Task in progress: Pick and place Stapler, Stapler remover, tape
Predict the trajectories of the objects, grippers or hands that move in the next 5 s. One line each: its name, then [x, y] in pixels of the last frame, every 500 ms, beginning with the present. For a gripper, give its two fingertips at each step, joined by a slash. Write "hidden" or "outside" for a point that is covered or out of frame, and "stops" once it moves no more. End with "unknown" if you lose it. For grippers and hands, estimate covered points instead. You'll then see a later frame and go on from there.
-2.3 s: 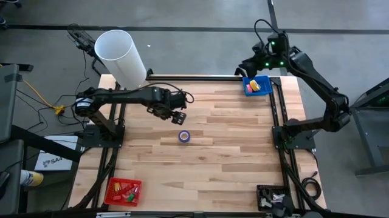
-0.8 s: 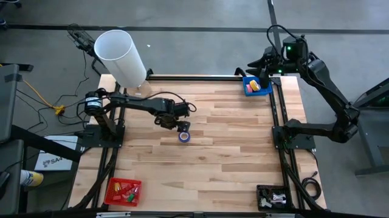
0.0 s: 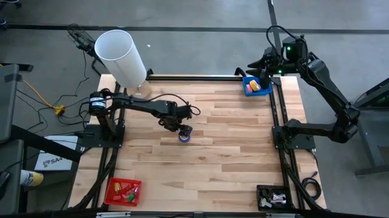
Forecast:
blue tape roll: [184, 136] [184, 136] [181, 134] [188, 133] [204, 113] [214, 96] [222, 81] [227, 72] stops
robot's left gripper: [176, 131]/[183, 134] [175, 133]/[182, 136] [177, 135]/[178, 135] [184, 131]/[185, 132] [200, 111]/[201, 111] [211, 80]/[212, 81] [223, 67]/[224, 68] [225, 66]/[226, 68] [226, 66]/[226, 68] [226, 67]/[227, 69] [224, 66]/[228, 74]
robot's right gripper: [245, 71]/[247, 67] [245, 72]/[247, 67] [245, 72]/[247, 67] [245, 72]/[247, 67] [245, 72]/[247, 67] [244, 74]/[245, 69] [241, 80]/[239, 74] [232, 82]/[230, 75] [227, 88]/[224, 81] [225, 83]/[225, 82] [225, 82]/[224, 81]

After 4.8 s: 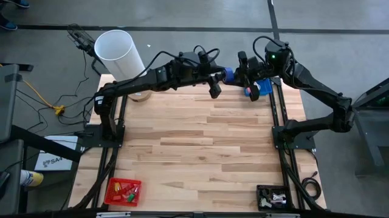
blue tape roll: [229, 74] [229, 74] [235, 70] [243, 70] [252, 72] [260, 74] [259, 82] [258, 83] [258, 84] hidden hidden
robot's left gripper: [225, 68]/[227, 72] [221, 64]/[227, 74] [204, 66]/[210, 76] [193, 74]/[198, 84] [189, 84]/[193, 94] [181, 90]/[186, 99] [174, 93]/[178, 101] [174, 95]/[178, 104] [169, 96]/[172, 105] [162, 97]/[165, 106] [164, 113]/[165, 123]
robot's right gripper: [225, 83]/[224, 81] [225, 82]/[224, 81] [229, 76]/[229, 74] [236, 70]/[237, 69] [252, 75]/[253, 74] [256, 78]/[257, 78] [256, 84]/[257, 84] [255, 82]/[257, 82] [253, 83]/[259, 83] [251, 79]/[258, 78] [232, 92]/[237, 87]

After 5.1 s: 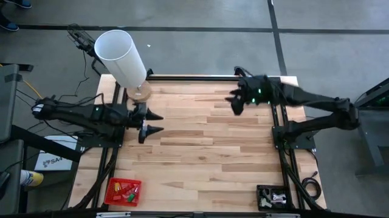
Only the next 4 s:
robot's left gripper: [164, 118]/[164, 127] [161, 124]/[162, 133] [160, 123]/[159, 131] [159, 115]/[159, 122] [158, 115]/[159, 122] [155, 117]/[155, 124] stops
robot's right gripper: [226, 97]/[230, 92] [236, 113]/[236, 108] [247, 116]/[247, 111] [248, 117]/[248, 112] [245, 118]/[246, 113] stops

